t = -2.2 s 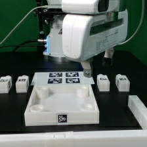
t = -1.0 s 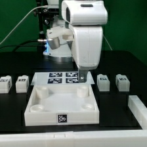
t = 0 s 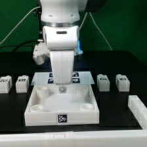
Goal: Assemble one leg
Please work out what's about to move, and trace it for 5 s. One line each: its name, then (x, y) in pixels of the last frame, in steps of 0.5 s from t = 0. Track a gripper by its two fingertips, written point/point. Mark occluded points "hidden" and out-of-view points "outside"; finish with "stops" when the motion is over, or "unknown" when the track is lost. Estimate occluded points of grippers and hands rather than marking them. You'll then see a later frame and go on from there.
white square tabletop: (62, 105) (62, 105) (62, 105) (62, 105) (62, 104) (62, 105) (72, 108) (91, 112) (103, 115) stops
gripper: (63, 89)/(62, 78) (61, 92)/(61, 80) (61, 90)/(61, 78) (61, 88)/(61, 81) (61, 85)/(61, 84) (61, 85)/(61, 84) (68, 88)/(68, 87) (88, 92)/(88, 91) (95, 95)/(95, 94) (95, 97)/(94, 93) (96, 101)/(93, 89)

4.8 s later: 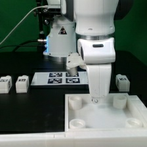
gripper: (96, 100)/(93, 90) (96, 102)/(93, 89) (95, 96)/(95, 84) (107, 86)/(120, 76) (112, 83)/(133, 77) (117, 81)/(141, 80) (119, 82)/(143, 81) (116, 78)/(139, 77) (114, 76)/(137, 76) (114, 80)/(136, 79) (112, 80)/(133, 80)

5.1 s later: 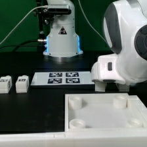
white table leg with tags: (123, 83) (122, 83) (123, 83) (123, 79) (123, 67) (126, 58) (135, 58) (144, 57) (144, 56) (141, 68) (137, 80)
gripper: (112, 81)/(133, 81) (118, 81)/(127, 81) (118, 81)/(127, 81) (118, 79)/(128, 79) (117, 61)/(127, 61) (120, 57)/(131, 56) (131, 52)/(143, 50) (138, 55)/outside (138, 54)/outside (135, 56)/outside (130, 76)/(145, 74)

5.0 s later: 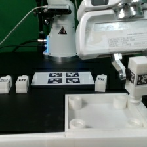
white table leg with tags: (137, 80) (136, 91) (135, 101) (136, 105) (135, 108) (135, 108) (135, 108) (135, 108) (135, 108) (135, 108) (136, 107)
gripper: (130, 76)/(145, 74) (126, 93)/(140, 91) (127, 98)/(141, 96) (127, 104)/(140, 102) (127, 106)/(141, 104) (120, 107)/outside (119, 107)/outside (117, 97)/outside (120, 98)/outside (123, 101)/outside (130, 100)/(145, 97)

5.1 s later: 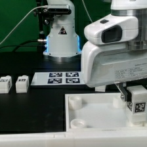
white table leg with tags: (137, 107) (133, 109) (133, 109) (135, 109) (136, 109) stops
gripper: (130, 100)/(144, 97) (125, 102)/(141, 100) (127, 99)/(141, 102) (134, 98)/(140, 104) (134, 96)/(143, 106) (127, 97)/outside (121, 104)/outside (125, 104)/outside (130, 103)/(145, 106) (133, 103)/(141, 109) (136, 100)/(145, 110)

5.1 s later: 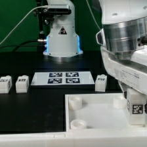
gripper: (134, 99)/outside (125, 102)/outside (120, 107)/outside (122, 107)/outside (127, 105)/(143, 108) (128, 103)/(134, 109) (131, 100)/(134, 111) (126, 99)/outside (121, 104)/outside (127, 106)/outside (129, 105)/(141, 110)

